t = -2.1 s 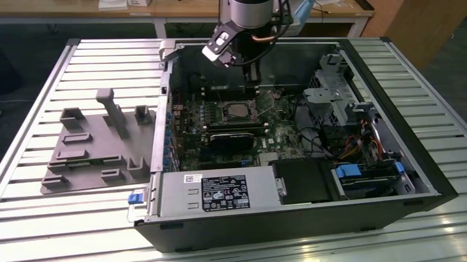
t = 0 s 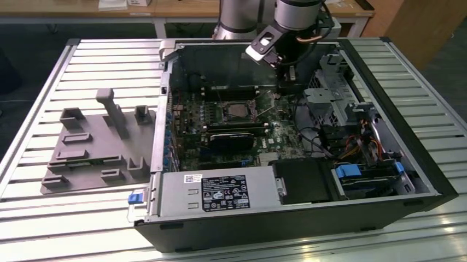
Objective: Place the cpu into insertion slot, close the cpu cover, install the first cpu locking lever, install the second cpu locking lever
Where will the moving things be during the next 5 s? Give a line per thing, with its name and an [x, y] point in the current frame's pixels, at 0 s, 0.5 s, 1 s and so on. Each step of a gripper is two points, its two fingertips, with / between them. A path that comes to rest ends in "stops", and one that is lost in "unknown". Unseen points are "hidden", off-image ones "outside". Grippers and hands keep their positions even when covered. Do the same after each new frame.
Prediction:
gripper: [278, 96]/[278, 96] [278, 97]/[278, 97] [279, 99]/[279, 99] [279, 100]/[279, 100] [278, 102]/[278, 102] [278, 102]/[278, 102] [274, 103]/[274, 103] [273, 103]/[273, 103] [271, 103]/[271, 103] [268, 103]/[268, 103] [265, 103]/[265, 103]

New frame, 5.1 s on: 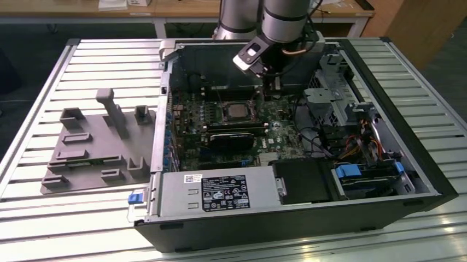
metal CPU socket cover: [257, 102] [256, 102] [254, 101] [252, 101] [250, 101] [249, 102] [247, 102] [245, 103] [243, 104] stops
gripper: [264, 103]/[264, 103] [262, 103]/[262, 103] [259, 103]/[259, 103] [256, 104]/[256, 103] [253, 104]/[253, 104] [250, 104]/[250, 104] [246, 104]/[246, 104] [243, 106]/[243, 106] stops

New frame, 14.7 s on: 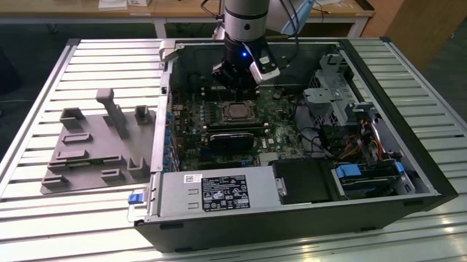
gripper: [238, 102]/[238, 102] [238, 102]/[238, 102] [238, 101]/[238, 101] [239, 100]/[239, 100] [239, 100]/[239, 100] [237, 100]/[237, 100] [234, 100]/[233, 100] [230, 100]/[230, 100] [228, 100]/[228, 100] [225, 101]/[225, 101] [220, 101]/[220, 101]

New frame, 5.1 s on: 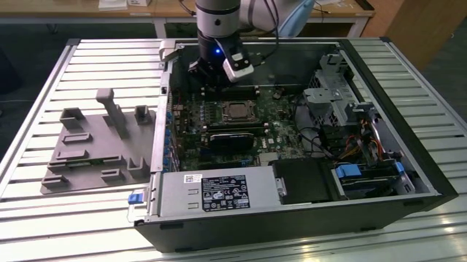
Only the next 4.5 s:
metal CPU locking lever: [220, 96] [220, 96] [220, 96] [220, 96] [220, 96] [220, 96] [221, 96] [226, 96] [234, 97] [234, 97]
gripper: [219, 101]/[219, 101] [215, 101]/[214, 101] [211, 97]/[211, 97] [210, 93]/[210, 93] [210, 92]/[210, 92] [210, 90]/[210, 90] [215, 90]/[214, 90] [221, 90]/[221, 90] [227, 90]/[227, 90] [229, 90]/[229, 90]

